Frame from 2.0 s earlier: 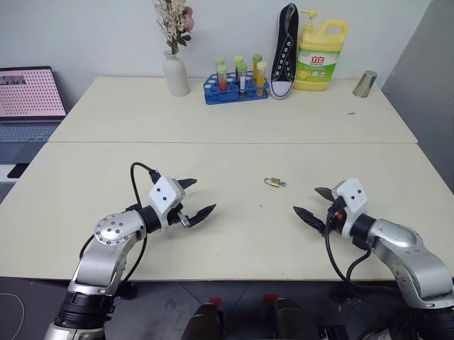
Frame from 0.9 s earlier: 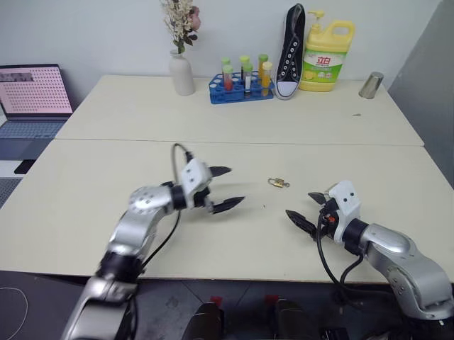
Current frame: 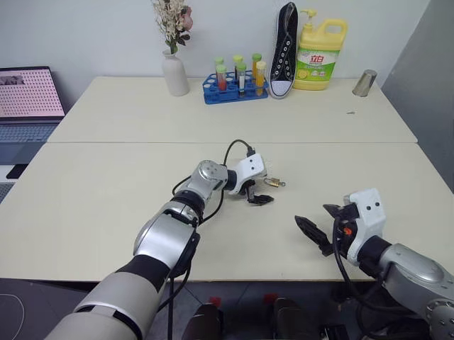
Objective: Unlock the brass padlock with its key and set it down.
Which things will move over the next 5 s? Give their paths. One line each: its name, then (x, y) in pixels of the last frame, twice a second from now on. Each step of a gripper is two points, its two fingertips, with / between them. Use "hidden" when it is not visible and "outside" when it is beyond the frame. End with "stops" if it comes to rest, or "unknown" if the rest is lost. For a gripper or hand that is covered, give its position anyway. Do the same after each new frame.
brass padlock: (273, 182) (274, 185) (274, 187) (242, 197) (223, 209) (225, 209) (227, 209) (227, 210) (233, 210) (238, 209) (240, 210)
small metal key: (282, 184) (283, 185) (284, 187) (252, 195) (233, 208) (236, 207) (237, 207) (236, 210) (244, 211) (250, 210) (253, 211)
left gripper: (266, 175)/(274, 199) (268, 179)/(274, 196) (270, 184)/(274, 194) (239, 193)/(241, 202) (221, 205)/(222, 215) (223, 203)/(226, 219) (232, 202)/(234, 216) (232, 206)/(233, 215) (240, 205)/(240, 214) (247, 203)/(245, 212) (249, 205)/(248, 215)
right gripper: (323, 205)/(294, 216) (324, 207)/(295, 217) (326, 208)/(296, 218) (316, 210)/(288, 225) (292, 212)/(269, 236) (290, 210)/(268, 235) (286, 212)/(265, 237) (284, 207)/(262, 232) (269, 204)/(252, 228) (255, 201)/(243, 222) (251, 207)/(250, 211)

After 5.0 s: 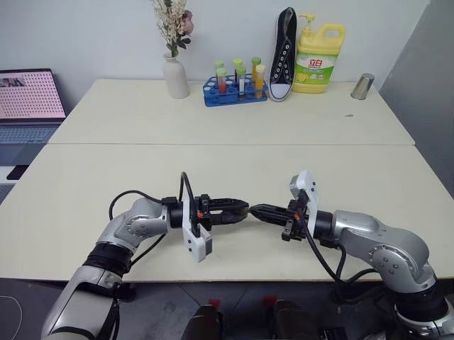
left gripper: (249, 205)/(248, 215) (250, 200)/(248, 211) (250, 199)/(249, 210) (251, 202)/(250, 212) (253, 206)/(251, 216) (252, 207)/(250, 217) (251, 208)/(250, 219) (252, 209)/(249, 221) (251, 209)/(248, 222) (252, 208)/(249, 221) (250, 203)/(250, 228)
right gripper: (251, 207)/(250, 211) (251, 203)/(246, 213) (250, 205)/(245, 216) (252, 208)/(250, 212) (254, 214)/(252, 217) (252, 216)/(250, 219) (254, 213)/(246, 229) (251, 207)/(242, 226) (245, 211)/(242, 217) (244, 211)/(242, 216) (240, 209)/(238, 214)

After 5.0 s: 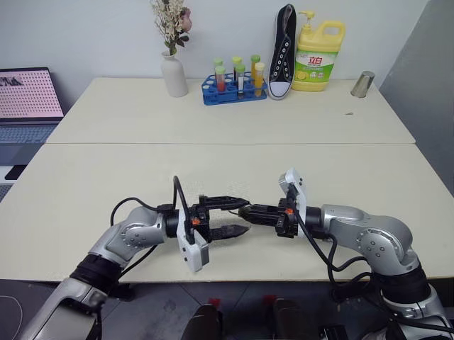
left gripper: (250, 203)/(250, 228) (216, 185)/(219, 196) (240, 196)/(235, 200) (241, 210)/(239, 213) (238, 211)/(237, 214) (245, 203)/(242, 206) (242, 210)/(240, 213) (241, 208)/(239, 211) (238, 207)/(236, 209) (228, 203)/(232, 219) (217, 199)/(228, 230)
right gripper: (240, 209)/(238, 214) (248, 205)/(246, 210) (245, 204)/(244, 210) (245, 203)/(244, 210) (246, 205)/(244, 211) (245, 206)/(243, 212) (245, 207)/(243, 213) (245, 207)/(243, 213) (245, 208)/(243, 214) (250, 207)/(246, 215) (254, 207)/(249, 216)

